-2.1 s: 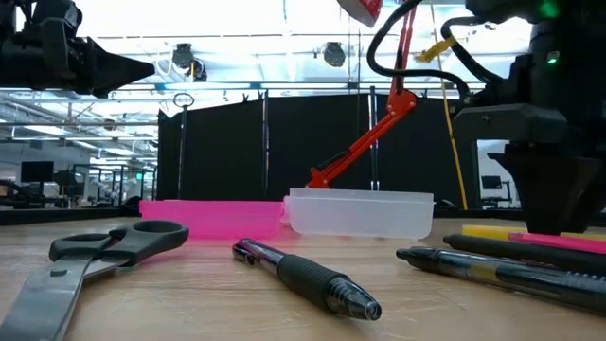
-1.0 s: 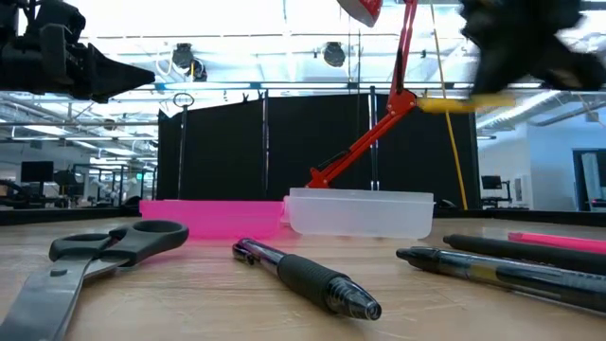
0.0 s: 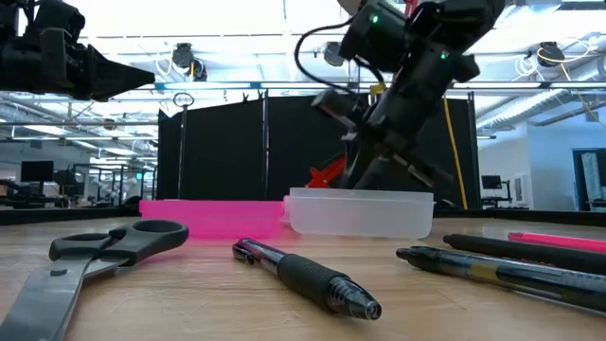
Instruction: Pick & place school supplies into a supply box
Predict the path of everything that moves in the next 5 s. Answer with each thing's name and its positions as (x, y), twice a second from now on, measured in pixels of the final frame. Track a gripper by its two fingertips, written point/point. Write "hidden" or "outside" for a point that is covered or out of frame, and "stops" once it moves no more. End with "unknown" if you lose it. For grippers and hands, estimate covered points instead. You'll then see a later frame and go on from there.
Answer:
pink marker: (564, 242) (564, 242) (564, 242) (564, 242) (564, 242) (564, 242) (562, 243) (559, 244) (545, 217) (471, 115) (365, 167)
black marker: (532, 253) (532, 253) (532, 253) (532, 253) (532, 253) (532, 253) (532, 253) (528, 253) (509, 256) stops
robot's right gripper: (341, 188)/(344, 189) (341, 188)/(349, 193) (347, 125)/(357, 136) outside (578, 66)/(578, 66) outside outside outside outside (453, 96)/(456, 98) (364, 155)/(366, 157)

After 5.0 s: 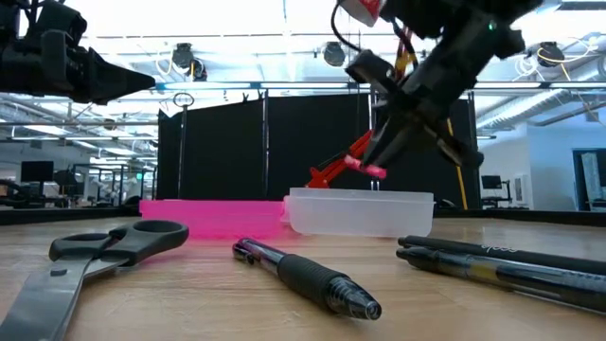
pink marker: (365, 167) (356, 175) hidden hidden hidden hidden hidden hidden hidden hidden hidden
robot's left gripper: (156, 82)/(155, 81) (156, 79)/(155, 79) (156, 78)/(155, 78) (156, 81)/(155, 81) (155, 71)/(154, 70) (152, 70)/(150, 69) (155, 105)/(154, 104) (156, 128)/(155, 128) (163, 111)/(162, 110) (198, 47)/(195, 43) (247, 114)/(231, 117)
robot's right gripper: (364, 155)/(366, 157) (355, 164)/(357, 165) (356, 204)/(358, 205) (345, 187)/(362, 194) (397, 72)/(397, 76) (446, 45)/(446, 45) (462, 34)/(462, 34) (470, 30)/(470, 30) (474, 20)/(474, 20) (467, 27)/(467, 27) (467, 29)/(467, 29)

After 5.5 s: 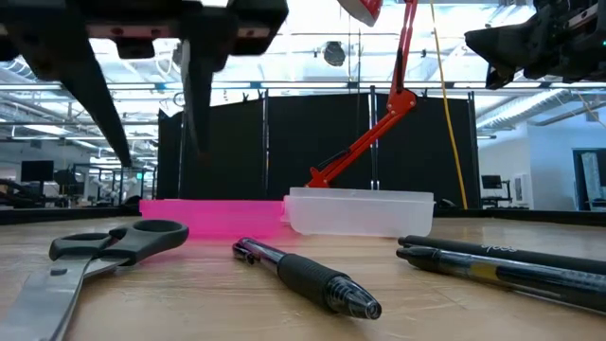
gray-handled scissors: (89, 268) (92, 267) (117, 269) (159, 254) (244, 166) (329, 78) (333, 153) hidden hidden hidden hidden
translucent supply box with pink lid: (288, 215) (288, 215) (288, 215) (288, 215) (288, 215) (288, 215) (288, 215) (280, 215) (270, 215) stops
robot's left gripper: (203, 154)/(131, 168) (159, 230)/(90, 245) (149, 259)/(81, 276) (122, 272)/(96, 276) (160, 173)/(138, 177) (307, 98)/(297, 105) (343, 147)/(336, 152) (336, 185)/(328, 189) (355, 176)/(329, 193) (360, 70)/(350, 77) (430, 112)/(429, 112)
robot's right gripper: (467, 30)/(467, 30) (467, 30)/(467, 30) (467, 31)/(467, 31) (466, 34)/(466, 34) (466, 36)/(466, 36) (466, 43)/(466, 43) (465, 50)/(465, 50) (465, 49)/(465, 49) (465, 49)/(465, 49) (465, 47)/(465, 47) (466, 26)/(466, 26)

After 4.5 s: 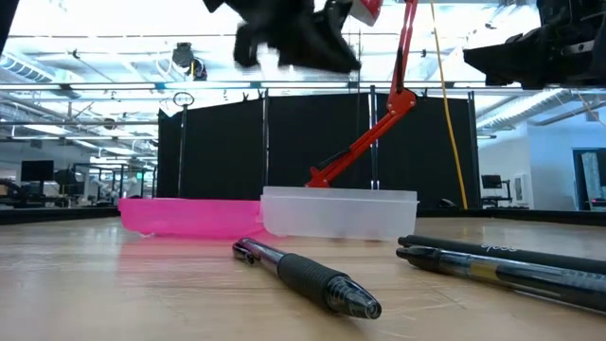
robot's left gripper: (360, 70)/(350, 77) (430, 112)/(429, 112) (408, 211)/(408, 211) (407, 211)/(407, 211) (394, 70)/(394, 70) (232, 40)/(232, 40) (176, 65)/(176, 65) (180, 83)/(180, 83) stops
robot's right gripper: (465, 47)/(465, 47) (466, 26)/(466, 26) (465, 34)/(465, 34) (465, 36)/(465, 36) (465, 38)/(464, 38) (464, 42)/(464, 42) (464, 42)/(464, 42) (466, 23)/(466, 23) outside outside (502, 132)/(514, 143)

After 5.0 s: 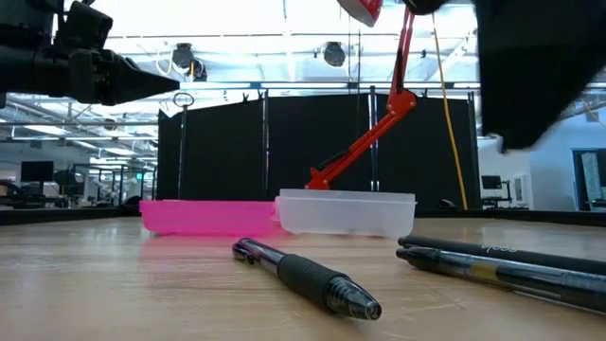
black marker: (509, 256) (510, 255) (512, 252) (504, 230) (473, 128) (328, 122) hidden hidden hidden hidden hidden
robot's left gripper: (181, 83)/(180, 83) (181, 84)/(180, 84) (181, 89)/(179, 89) (180, 98)/(178, 98) (180, 97)/(178, 96) (180, 77)/(178, 76) (180, 75)/(178, 74) (180, 75)/(178, 74) (180, 80)/(178, 79) (180, 81)/(178, 80) (180, 88)/(178, 88)
robot's right gripper: (502, 132)/(514, 143) (527, 213)/(540, 208) outside outside (488, 118)/(490, 120) (337, 115)/(340, 116) (327, 177)/(330, 178) (325, 188)/(336, 194) (335, 76)/(342, 88) (413, 64)/(413, 65) (448, 48)/(448, 48)

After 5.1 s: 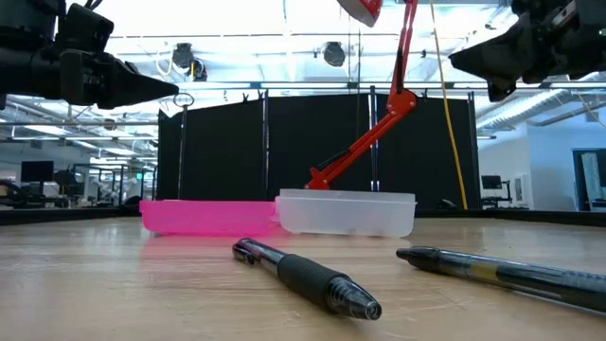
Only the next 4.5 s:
black pen with rubber grip: (307, 278) (307, 278) (307, 278) (307, 278) (307, 278) (307, 278) (307, 278) (302, 277) (275, 228) (269, 62)
robot's left gripper: (180, 88)/(178, 88) (179, 86)/(177, 86) (178, 110)/(177, 110) (215, 84)/(214, 83) (299, 84)/(266, 80) (373, 74)/(296, 52) (365, 258)/(262, 293) (293, 308)/(253, 321) (234, 283)/(220, 286) (271, 40)/(261, 42)
robot's right gripper: (451, 45)/(451, 45) (462, 23)/(462, 23) (481, 13)/(481, 13) (483, 13)/(483, 13) (483, 13)/(483, 13) (491, 4)/(491, 4) (491, 5)/(491, 5) (491, 7)/(491, 7) stops

